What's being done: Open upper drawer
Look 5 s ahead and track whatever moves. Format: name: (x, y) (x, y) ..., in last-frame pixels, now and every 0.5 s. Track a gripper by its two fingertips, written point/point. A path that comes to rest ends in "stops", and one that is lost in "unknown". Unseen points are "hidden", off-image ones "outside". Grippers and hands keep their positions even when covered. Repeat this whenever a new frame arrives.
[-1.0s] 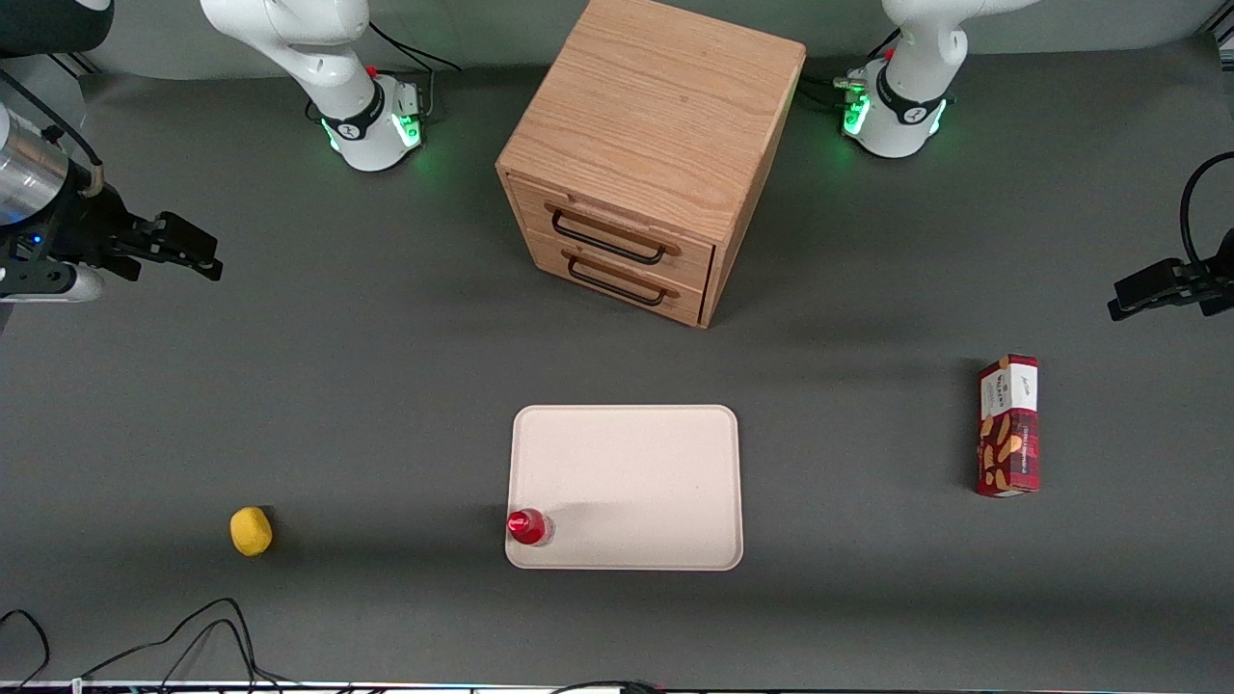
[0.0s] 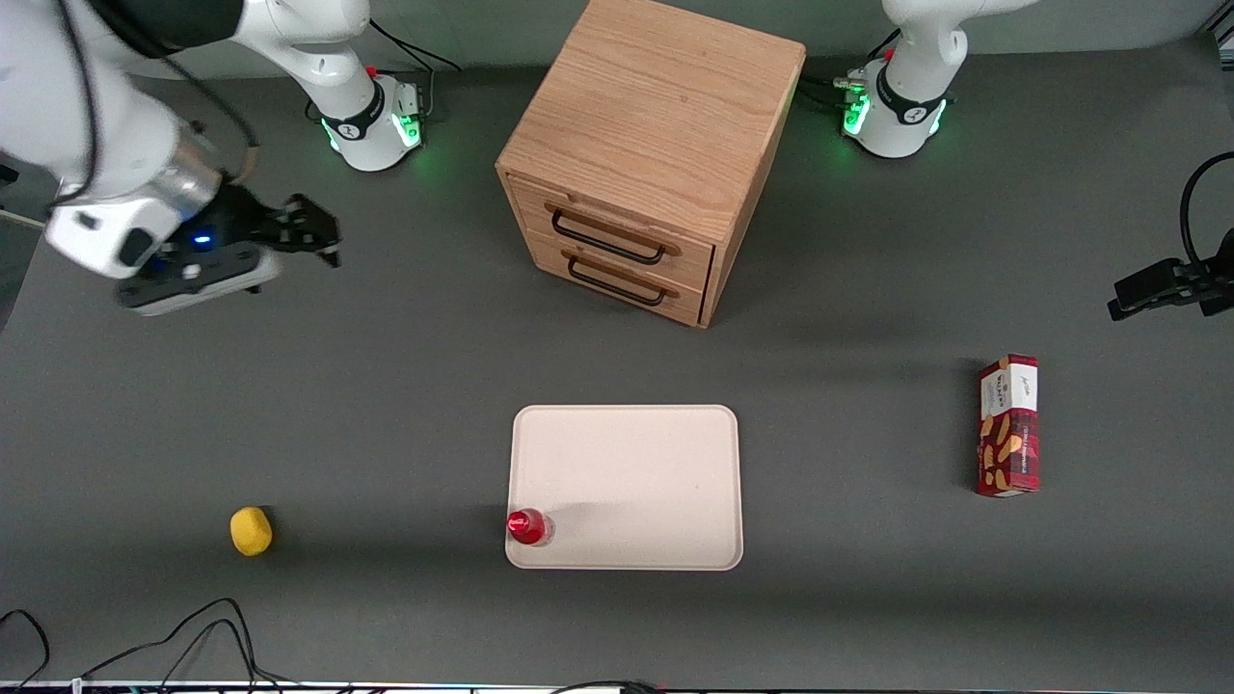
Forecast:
upper wooden drawer with black handle: (638, 166) (638, 166) (638, 166) (638, 166) (638, 166) (638, 166) (638, 166) (638, 166) (637, 169) (631, 182) (623, 199)
gripper: (262, 285)/(336, 261) (439, 255)/(499, 208) (528, 265)/(559, 201) (548, 275)/(572, 210) (572, 282)/(593, 220) (575, 291)/(594, 232) (580, 291)/(598, 232) (590, 294)/(607, 236) (588, 302)/(604, 244) (580, 318)/(596, 261) (566, 340)/(583, 282)

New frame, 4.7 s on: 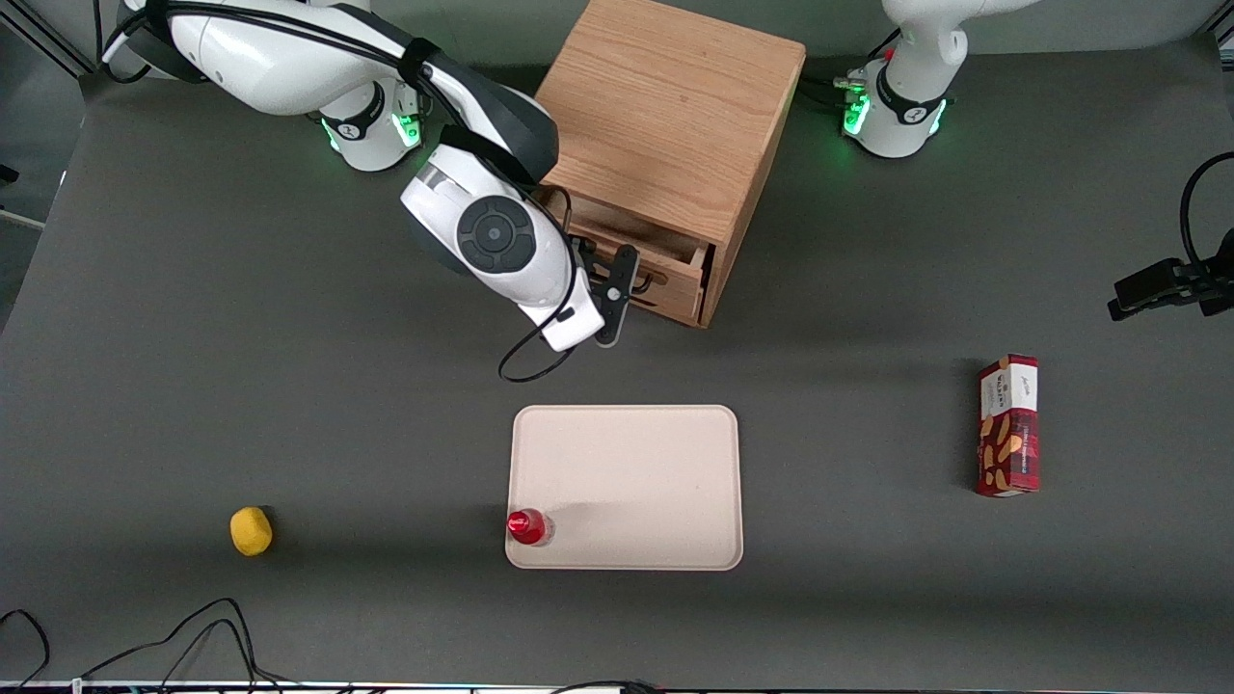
upper wooden drawer with black handle: (629, 187) (618, 209) (608, 231) (597, 255) (587, 278) (579, 295) stops
gripper: (573, 329)/(589, 272) (559, 351)/(577, 294) (549, 383)/(570, 325) (532, 411)/(556, 354) (523, 431)/(549, 374) (506, 452)/(532, 393) (504, 459)/(531, 400) (504, 461)/(533, 401) (456, 459)/(496, 393) (290, 431)/(358, 378) (201, 326)/(273, 313)

